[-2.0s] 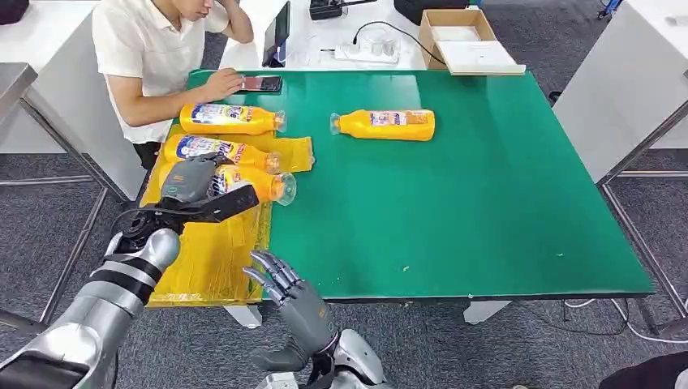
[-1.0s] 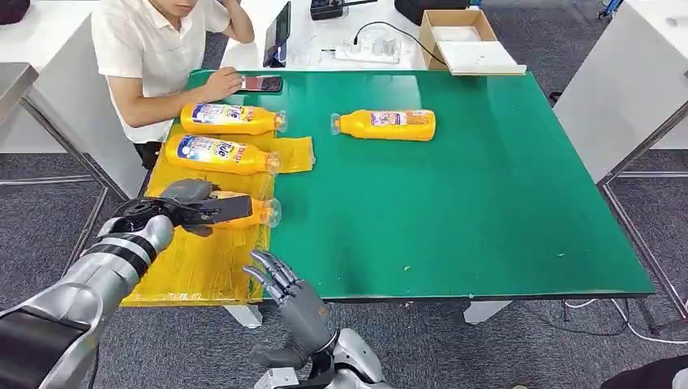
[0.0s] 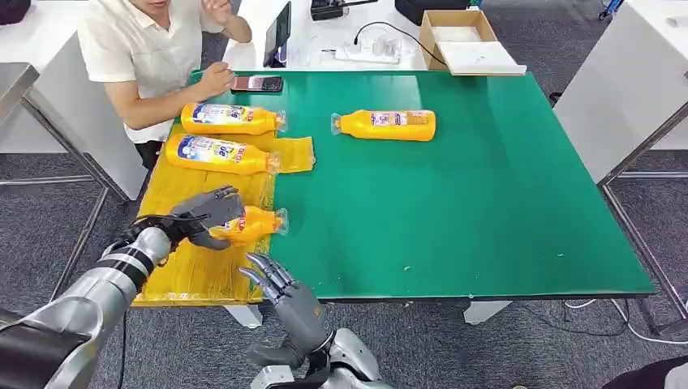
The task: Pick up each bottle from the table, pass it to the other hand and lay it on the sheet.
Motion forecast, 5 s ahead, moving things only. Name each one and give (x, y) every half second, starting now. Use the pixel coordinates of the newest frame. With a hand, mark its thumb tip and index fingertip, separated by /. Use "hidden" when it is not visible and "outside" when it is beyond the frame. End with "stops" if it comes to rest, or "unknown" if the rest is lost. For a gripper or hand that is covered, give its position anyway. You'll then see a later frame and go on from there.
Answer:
orange detergent bottle: (217, 225) (217, 225) (217, 225) (217, 225) (217, 225) (216, 200) (215, 176) stops
orange detergent bottle: (385, 125) (385, 125) (389, 169) (391, 236) (389, 250) (389, 250) (388, 250) (388, 250) (388, 250) (388, 247) (386, 243)
left robot hand: (227, 245)/(237, 192) (231, 236)/(219, 196) (234, 260)/(217, 218) (244, 304)/(226, 244) (267, 312)/(235, 246) (275, 314)/(244, 248) (283, 316)/(253, 250) (291, 322)/(264, 253) (299, 329)/(275, 255) (303, 335)/(285, 259) (306, 339)/(294, 263)
right robot hand: (249, 350)/(239, 269) (251, 356)/(239, 272) (283, 333)/(297, 253) (344, 290)/(404, 225) (372, 272)/(448, 222) (397, 275)/(455, 223) (423, 278)/(462, 225) (411, 280)/(442, 225) (399, 282)/(421, 226) (397, 277)/(414, 220) (395, 269)/(408, 214)
human hand on the left: (228, 67)/(234, 77) (305, 97)/(313, 103) (337, 160)/(347, 166) (337, 230)/(347, 240) (317, 213)/(312, 240) (286, 184)/(286, 212) (256, 156)/(261, 184) (229, 100)/(234, 119) (202, 45)/(208, 55) (206, 47)/(211, 56) (209, 50)/(214, 59)
human hand on the right: (213, 9)/(222, 2) (204, 46)/(205, 51) (200, 65)/(200, 75) (202, 71)/(203, 82) (193, 71)/(195, 82) (192, 71)/(194, 82) (191, 71)/(193, 82) (195, 67)/(196, 78) (198, 63)/(199, 75) stops

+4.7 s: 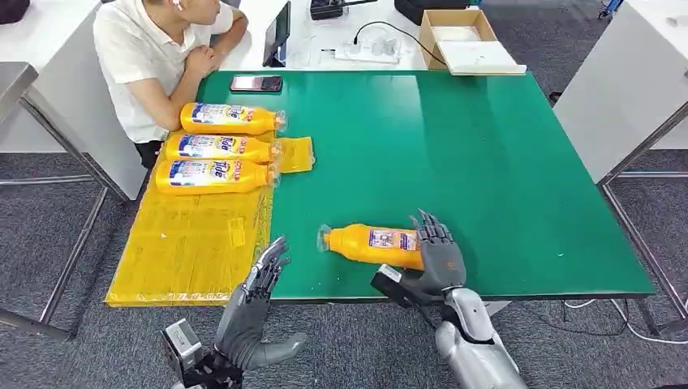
orange detergent bottle: (388, 245) (385, 241) (383, 239) (383, 240) (371, 244) (362, 239) (385, 211) (357, 221) (317, 244) (282, 270) (276, 274)
left robot hand: (305, 337)/(289, 260) (307, 339)/(298, 265) (307, 340)/(303, 268) (306, 337)/(302, 268) (307, 333)/(300, 265) (291, 315)/(275, 258) (252, 282)/(220, 248) (255, 288)/(235, 244) (262, 295)/(247, 233) (273, 303)/(253, 223) (281, 307)/(261, 231)
right robot hand: (396, 275)/(412, 217) (394, 266)/(406, 212) (398, 259)/(406, 210) (405, 258)/(410, 213) (398, 266)/(399, 224) (387, 273)/(396, 227) (393, 261)/(425, 214) (369, 272)/(396, 219) (337, 293)/(357, 234) (310, 316)/(321, 253) (304, 322)/(313, 259)

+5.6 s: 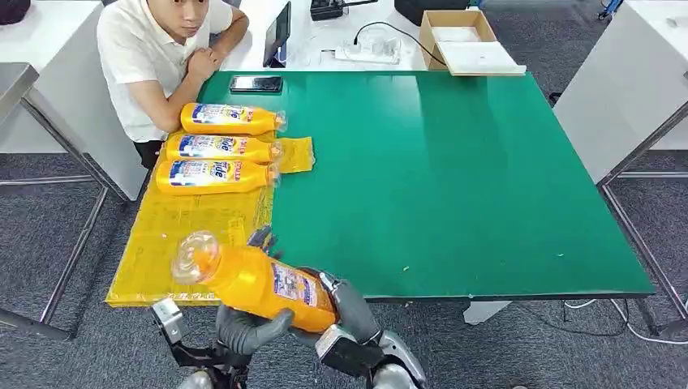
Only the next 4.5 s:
orange detergent bottle: (260, 285) (259, 293) (257, 294) (256, 284) (242, 273) (227, 276) (223, 254) (232, 235) stops
left robot hand: (290, 313)/(278, 254) (292, 316)/(283, 260) (291, 312)/(283, 263) (288, 298)/(275, 260) (275, 288)/(239, 258) (237, 302)/(242, 251) (229, 278)/(239, 229) (240, 258)/(248, 211) (242, 256)/(248, 203) (245, 255)/(248, 198)
right robot hand: (292, 332)/(298, 270) (290, 335)/(292, 275) (288, 338)/(288, 276) (285, 344)/(286, 269) (306, 343)/(307, 271) (348, 323)/(346, 257) (348, 318)/(344, 252) (339, 312)/(334, 248) (333, 309)/(329, 247) (331, 310)/(328, 250)
second person's hand: outside outside outside outside outside outside outside (657, 210)/(631, 213) (680, 196)/(661, 196) outside

